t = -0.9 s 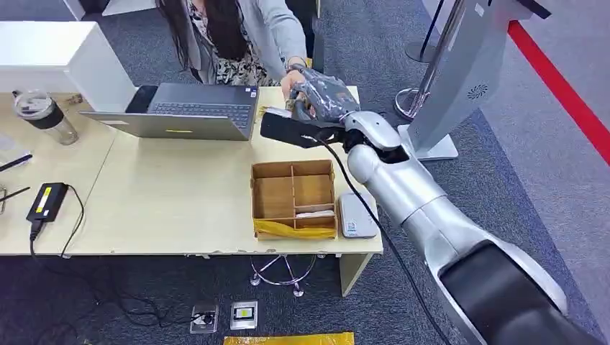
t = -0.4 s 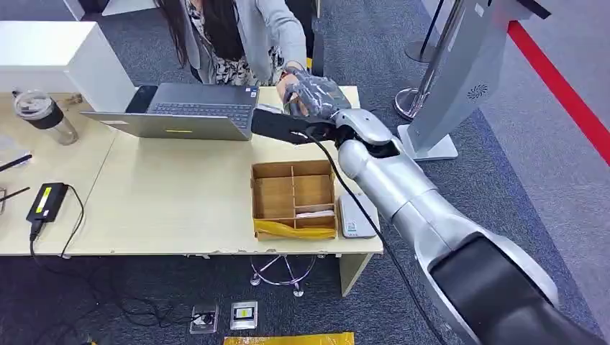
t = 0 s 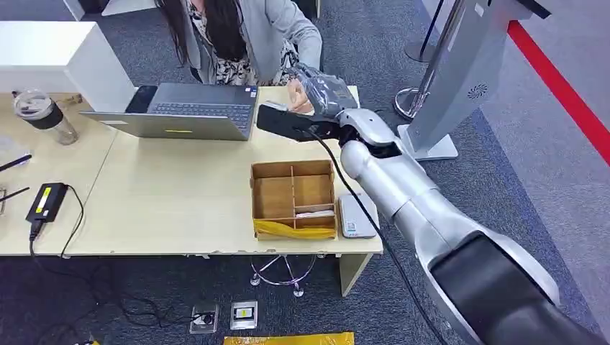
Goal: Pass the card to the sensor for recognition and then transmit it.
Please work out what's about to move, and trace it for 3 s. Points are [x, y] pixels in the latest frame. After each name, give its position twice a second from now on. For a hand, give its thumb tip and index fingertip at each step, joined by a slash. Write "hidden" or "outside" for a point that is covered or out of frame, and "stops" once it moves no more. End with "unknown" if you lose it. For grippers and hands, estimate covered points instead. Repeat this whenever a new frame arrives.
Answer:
small yellow printed card: hidden [291, 117] [277, 116] [278, 115] [283, 113] [314, 195] [309, 212]
small yellow printed card: hidden [298, 120] [284, 121] stops
right robot hand: [295, 90]/[287, 69] [367, 57]/[370, 32] [534, 93]/[534, 72] outside outside outside outside
human hand on the left: [289, 106]/[295, 114] [287, 103]/[293, 112] [261, 111]/[274, 120] [267, 111]/[277, 121] [280, 105]/[286, 111] [315, 183]/[318, 195] [312, 207]/[318, 228]

